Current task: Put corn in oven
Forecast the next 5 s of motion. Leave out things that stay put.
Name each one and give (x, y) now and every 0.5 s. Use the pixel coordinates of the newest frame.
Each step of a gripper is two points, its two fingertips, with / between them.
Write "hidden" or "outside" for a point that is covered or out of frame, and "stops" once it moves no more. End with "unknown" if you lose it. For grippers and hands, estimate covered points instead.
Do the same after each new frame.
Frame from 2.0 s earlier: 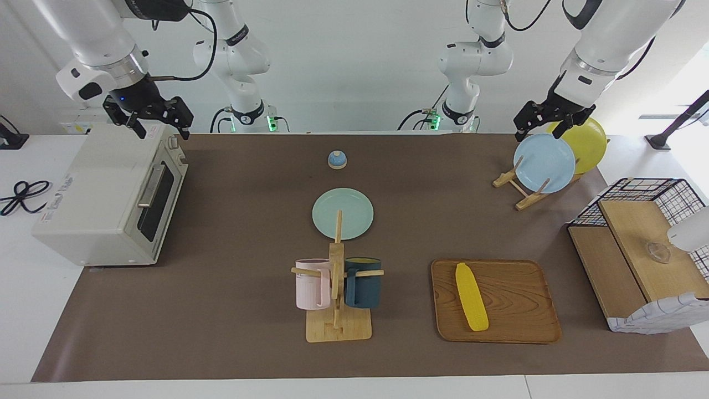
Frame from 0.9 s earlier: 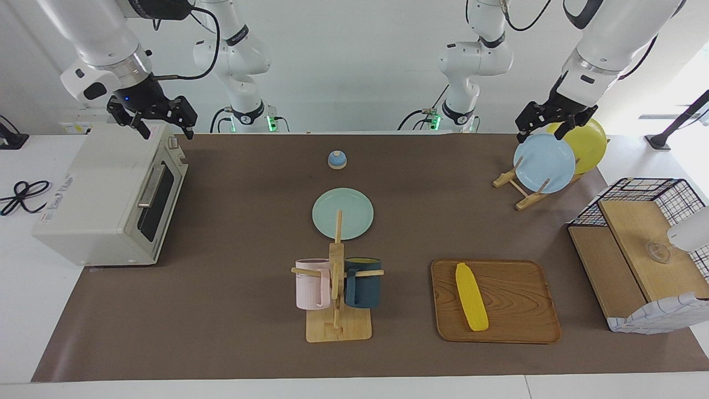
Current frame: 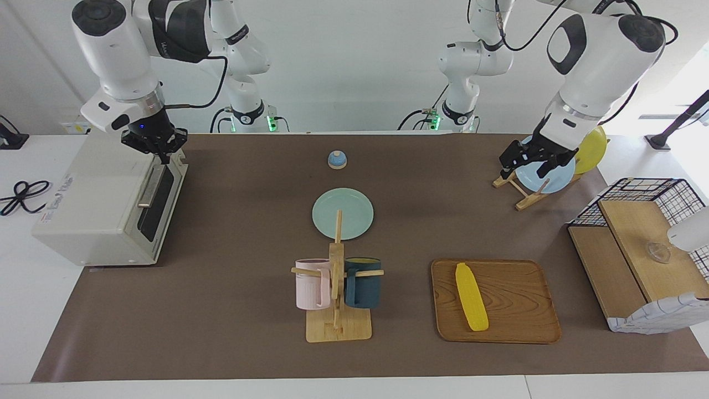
yellow corn cob: (472, 296) (472, 296) (472, 296) (472, 296) (472, 296) (472, 296) (472, 296) (476, 295) (477, 284) (476, 254) (424, 204)
toaster oven door: (155, 203) (155, 203) (155, 203) (155, 203) (157, 203) (163, 203) (167, 204) (173, 206) (181, 209) (185, 212) (190, 215)
robot's left gripper: (504, 180)/(538, 178) (482, 218)/(515, 217) (468, 260)/(501, 259) (475, 293)/(507, 290) (463, 300)/(495, 297) (463, 303)/(495, 300) (462, 308)/(493, 306) (469, 309)/(488, 307) (470, 303)/(488, 301) (472, 273)/(491, 271) (414, 218)/(433, 215)
robot's right gripper: (164, 162)/(165, 162) (156, 171)/(156, 171) (153, 175)/(154, 175) (152, 176)/(153, 176) (157, 177)/(158, 177) (169, 179)/(169, 179) (176, 181)/(177, 181) (188, 187)/(188, 187) (205, 202)/(205, 202) (213, 208)/(213, 208) (219, 214)/(220, 214)

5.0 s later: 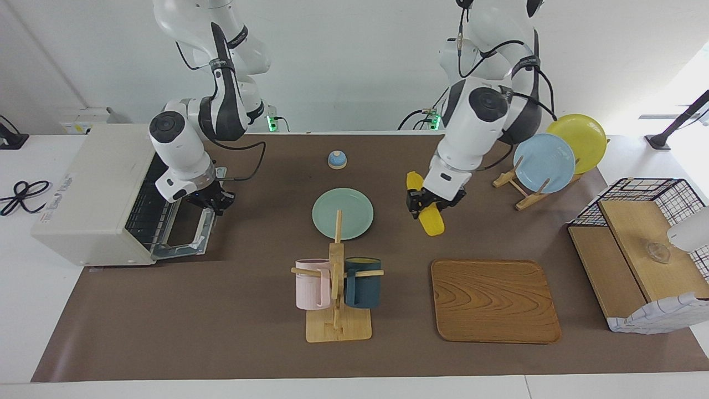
yellow corn cob: (425, 204) (383, 195) (364, 208) (351, 216) stops
robot's left gripper: (416, 218)/(434, 216) (372, 208)/(390, 206) (354, 218)/(371, 217) (340, 225)/(357, 225) (337, 226)/(354, 226) (337, 226)/(356, 226) (333, 224)/(361, 224) (343, 218)/(372, 218) (377, 208)/(408, 207) (451, 193)/(484, 193) (517, 169)/(552, 168)
robot's right gripper: (219, 214)/(219, 214) (224, 220)/(224, 220) (226, 223)/(226, 223) (226, 223)/(226, 223) (226, 223)/(227, 223) (235, 223)/(235, 223) (240, 221)/(240, 221) (238, 200)/(246, 200) (231, 174)/(264, 174) (259, 159)/(293, 160) (325, 166)/(358, 171)

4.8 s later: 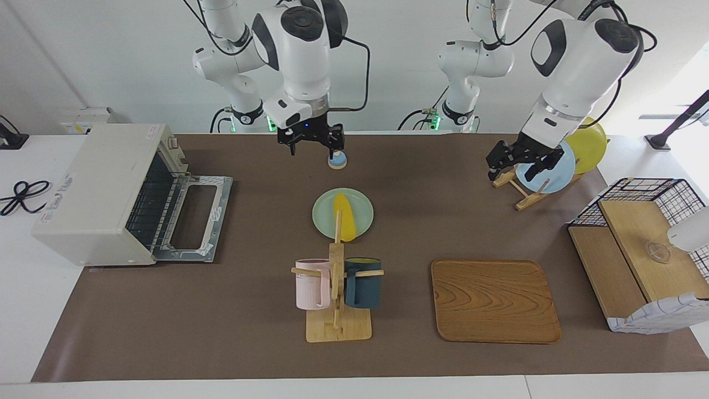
yellow corn cob: (346, 218) (346, 218) (346, 218) (346, 218) (344, 217) (338, 212) (330, 202) (314, 200) (284, 198) (255, 194) (232, 199)
pale green plate: (342, 214) (342, 214) (342, 214) (342, 214) (341, 213) (338, 210) (330, 203) (311, 202) (281, 199) (252, 195) (229, 200)
robot's left gripper: (492, 179)/(526, 179) (532, 160)/(568, 158) (534, 141)/(571, 139) (524, 147)/(561, 146) (523, 151)/(559, 150) stops
robot's right gripper: (293, 153)/(328, 157) (358, 183)/(388, 189) (369, 203)/(398, 206) (365, 209)/(378, 210) (363, 210)/(374, 211) (367, 209)/(368, 209) (358, 202)/(358, 202) (345, 201)/(345, 201) (312, 202)/(312, 202) (286, 194)/(287, 194) (264, 198)/(264, 198)

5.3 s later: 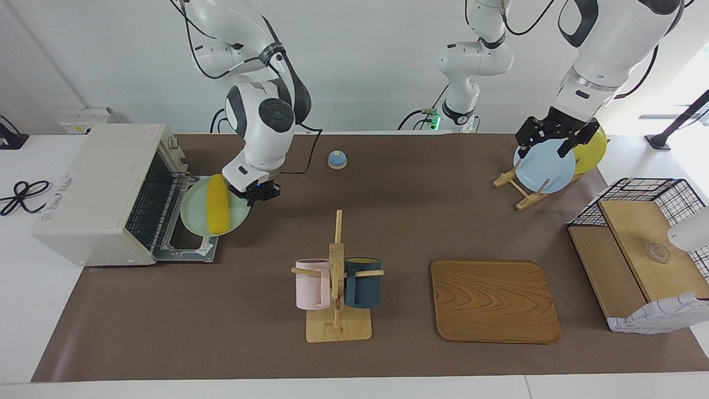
yellow corn cob: (218, 205) (199, 207) (185, 208) (169, 208) (164, 208) (160, 209) stops
pale green plate: (215, 206) (199, 207) (184, 206) (169, 206) (164, 207) (160, 208) stops
robot's right gripper: (248, 205)/(249, 205) (234, 206)/(235, 206) (219, 206)/(219, 206) (203, 205)/(204, 205) (198, 205)/(199, 205) (191, 206)/(192, 206) (188, 205)/(192, 206) (173, 203)/(203, 204) (195, 208)/(211, 208) (205, 211)/(206, 211) (198, 213)/(199, 213)

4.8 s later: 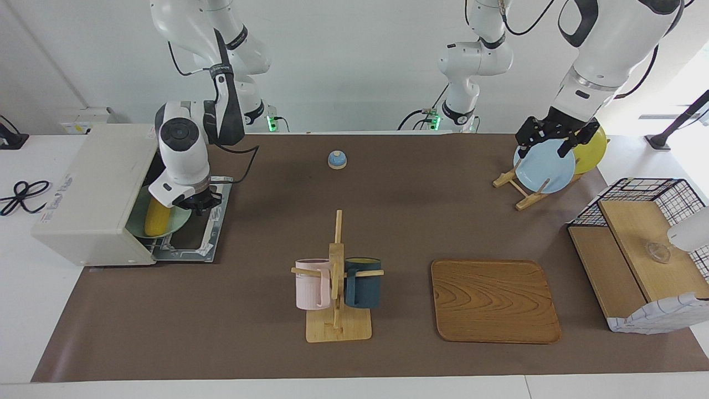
robot's right gripper: (198, 214)/(199, 214) (198, 212)/(198, 212) (189, 212)/(190, 212) (190, 212)/(190, 212) (208, 212)/(209, 212) (223, 209)/(224, 209) (232, 205)/(237, 205) (235, 203)/(236, 203) (236, 202)/(236, 202) (234, 201)/(234, 201) (230, 200)/(231, 200)

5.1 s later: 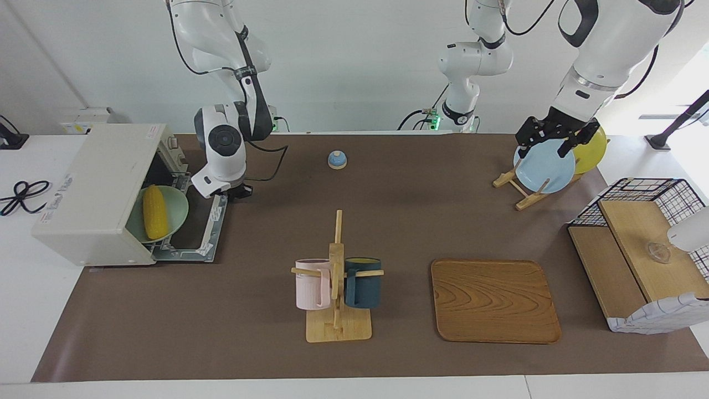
yellow corn cob: (155, 213) (152, 211) (144, 210) (137, 209) hidden hidden hidden hidden hidden hidden hidden
pale green plate: (155, 214) (153, 213) (145, 211) (137, 210) (127, 209) stops
toaster oven door: (194, 218) (193, 216) (187, 213) (179, 207) (161, 203) (156, 203) stops
robot's right gripper: (230, 200)/(230, 200) (227, 196)/(228, 196) (220, 189)/(220, 189) (205, 181)/(205, 181) (165, 168)/(165, 168) (154, 166)/(154, 166) (154, 166)/(154, 166) (154, 166)/(154, 166) (150, 165)/(150, 165) (152, 159)/(153, 159) (155, 148)/(163, 147)

